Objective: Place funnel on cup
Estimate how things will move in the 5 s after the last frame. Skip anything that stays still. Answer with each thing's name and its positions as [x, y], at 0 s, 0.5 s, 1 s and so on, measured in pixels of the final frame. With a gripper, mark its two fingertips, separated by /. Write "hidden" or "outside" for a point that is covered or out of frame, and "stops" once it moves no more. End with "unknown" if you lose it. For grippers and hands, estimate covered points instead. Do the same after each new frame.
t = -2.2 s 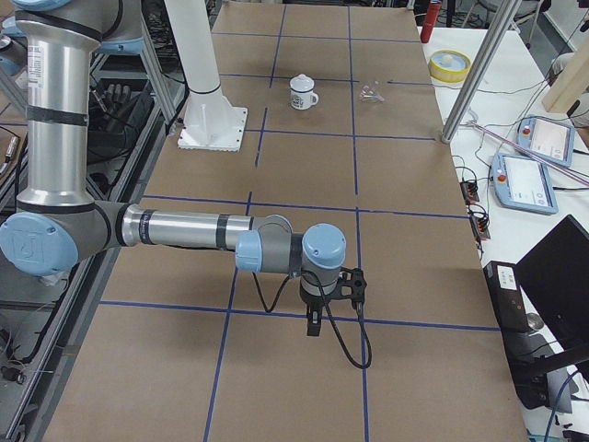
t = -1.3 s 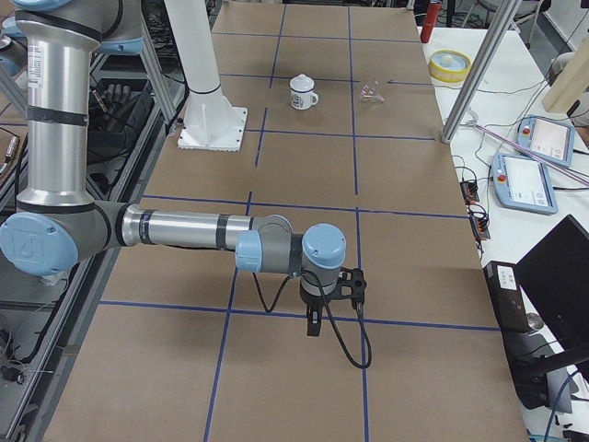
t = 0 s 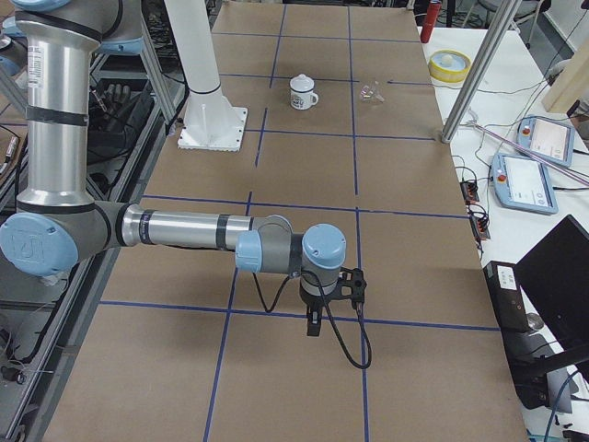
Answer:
white cup lid with knob: [302, 82] [302, 82] [302, 82] [302, 82] [302, 82] [302, 82] [301, 81] [301, 81] [305, 73] [310, 65] [311, 68]
robot's left gripper: outside/[338, 5] [331, 18]/[329, 25] [317, 42]/[318, 50] [306, 62]/[310, 73] [300, 73]/[303, 84] [299, 77]/[302, 86] [300, 80]/[301, 84] [299, 77]/[300, 81] [305, 67]/[306, 71] [309, 54]/[309, 58] [309, 64]/[310, 68]

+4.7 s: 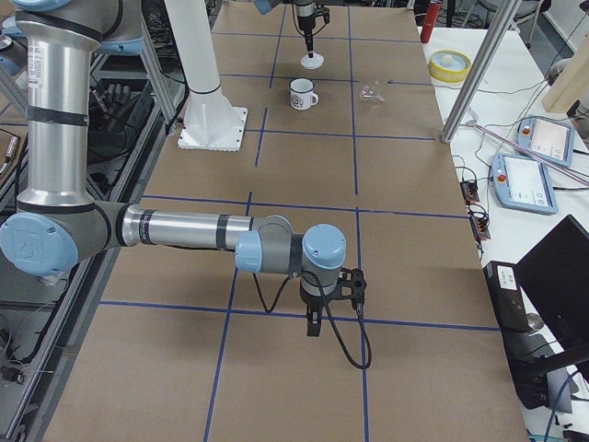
white cup lid with knob: [312, 61] [310, 74] [312, 83] stops
clear funnel: [371, 93] [371, 93] [371, 93] [371, 93] [371, 93] [371, 93] [371, 93] [372, 92] [374, 87] [366, 79] [338, 70]
robot's left gripper: [309, 58]/[310, 61] [308, 71]/[308, 75] [310, 81]/[311, 84] [312, 77]/[313, 85] [330, 70]/[332, 79] [355, 73]/[361, 81] [366, 86]/[378, 89] [369, 91]/[380, 93] [376, 93]/[377, 93] [372, 73]/[374, 73] [352, 47]/[353, 47]

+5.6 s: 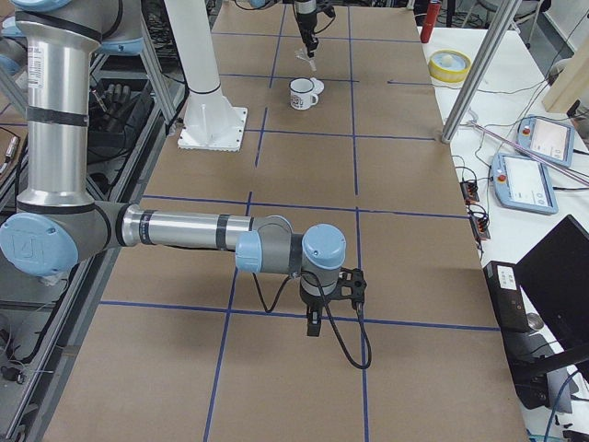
clear funnel: [306, 58] [302, 68] [298, 77] [298, 81] stops
robot's left gripper: [310, 59]/[311, 61] [299, 75]/[299, 77] [296, 82]/[296, 84] [298, 86]/[298, 88] [299, 88]/[299, 92] [299, 76]/[301, 91] [321, 49]/[322, 62] [354, 25]/[352, 35] [360, 9]/[357, 17] outside/[342, 3] outside/[329, 2]

